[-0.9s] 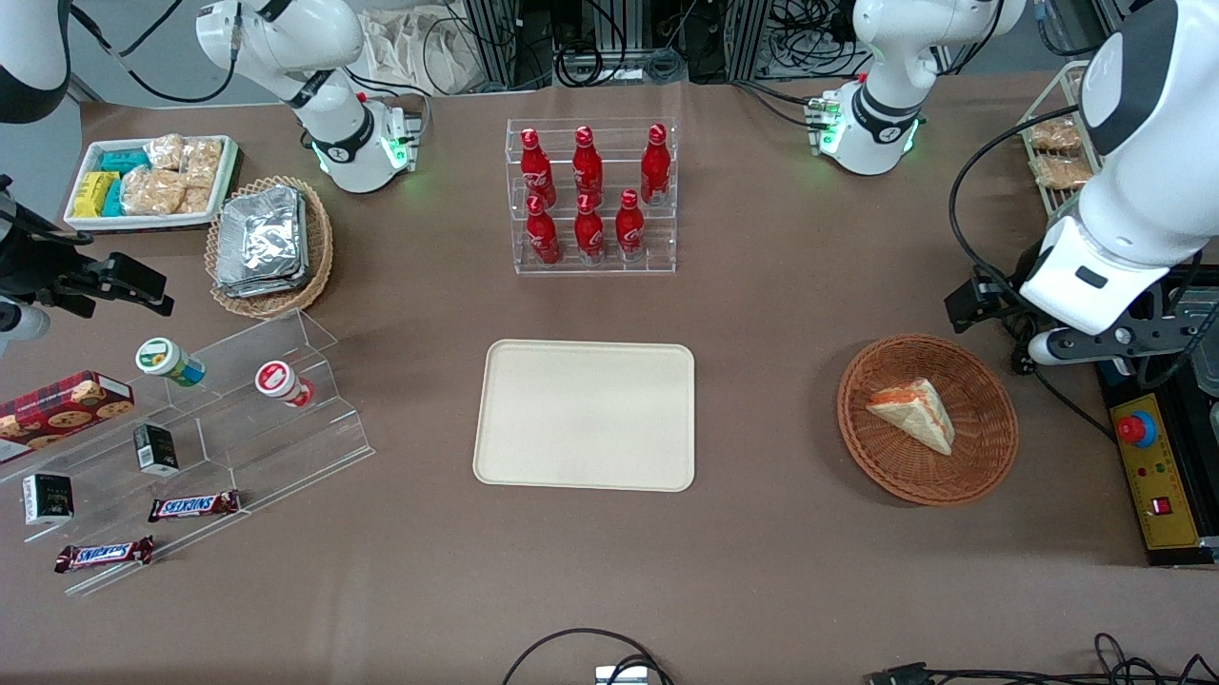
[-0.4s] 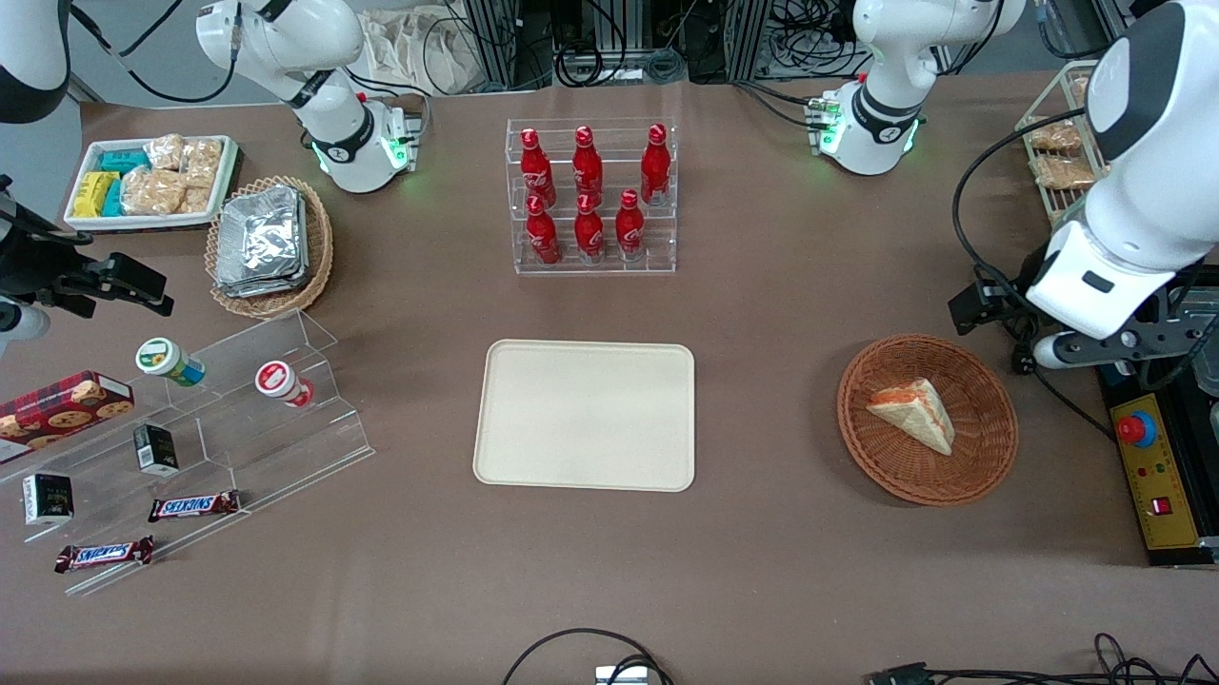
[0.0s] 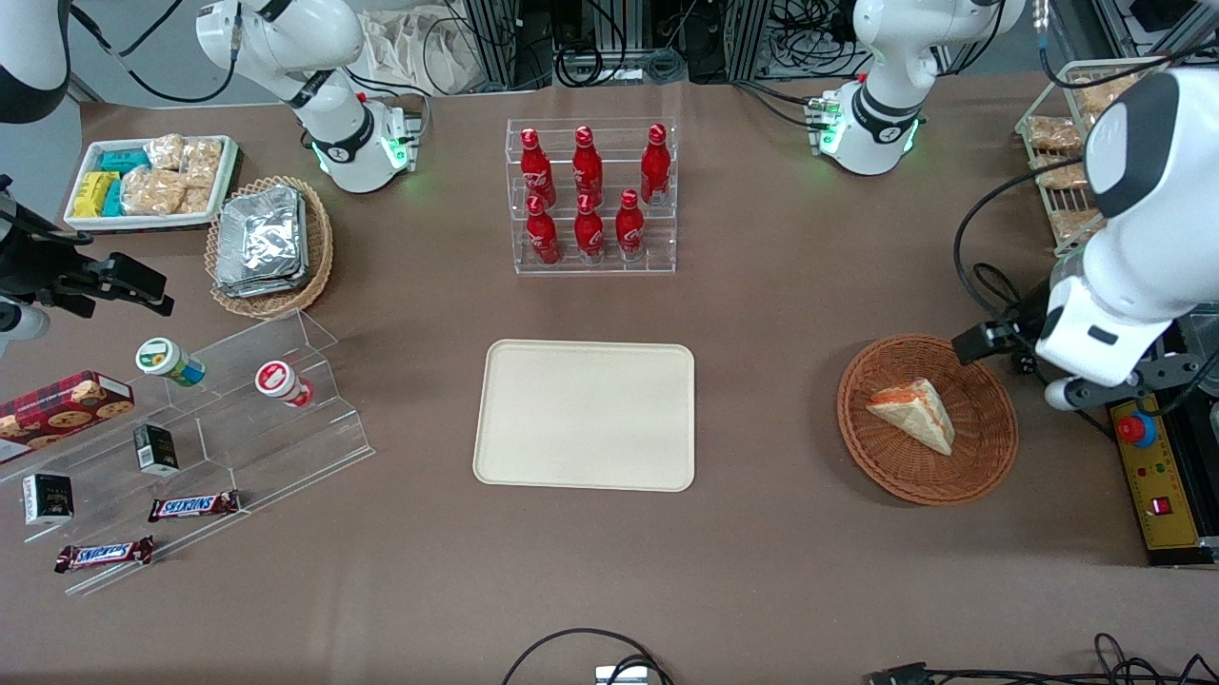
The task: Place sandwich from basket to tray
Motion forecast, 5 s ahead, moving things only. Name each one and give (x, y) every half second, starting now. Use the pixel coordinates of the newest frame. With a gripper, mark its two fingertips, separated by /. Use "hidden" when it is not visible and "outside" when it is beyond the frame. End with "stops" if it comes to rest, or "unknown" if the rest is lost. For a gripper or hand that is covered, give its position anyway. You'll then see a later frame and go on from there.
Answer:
triangular sandwich: (914, 413) (914, 413) (914, 413) (914, 413) (914, 413) (950, 407) (939, 402) (861, 403) (761, 415) (672, 426) (671, 424)
gripper: (964, 359)/(1033, 339) (931, 423)/(976, 385) (919, 421)/(952, 382) (908, 422)/(939, 384) (908, 416)/(925, 394) (931, 398)/(945, 387) (982, 393)/(996, 391) (836, 360)/(850, 362) (713, 378)/(725, 380) (672, 403)/(682, 405) (664, 407)/(675, 408)

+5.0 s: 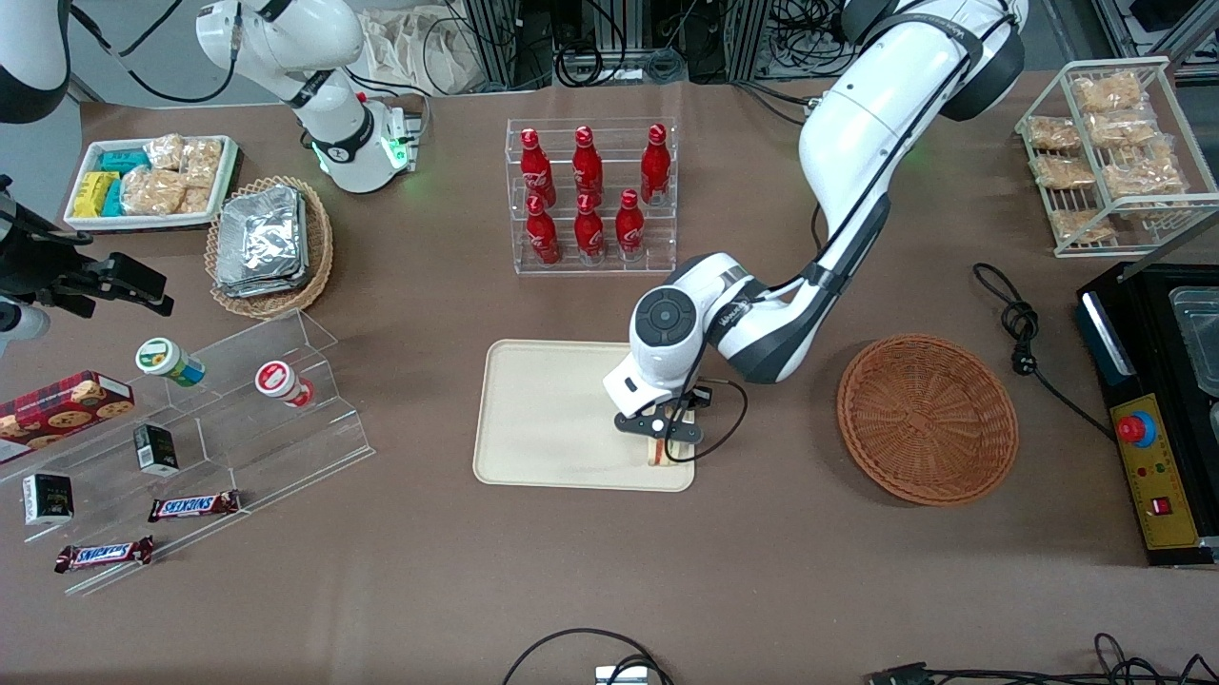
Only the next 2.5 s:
gripper: (664, 407)/(674, 409) (656, 410)/(684, 414) (653, 426)/(710, 430) (815, 444)/(884, 439) (927, 374)/(1001, 364) (940, 340)/(1014, 331)

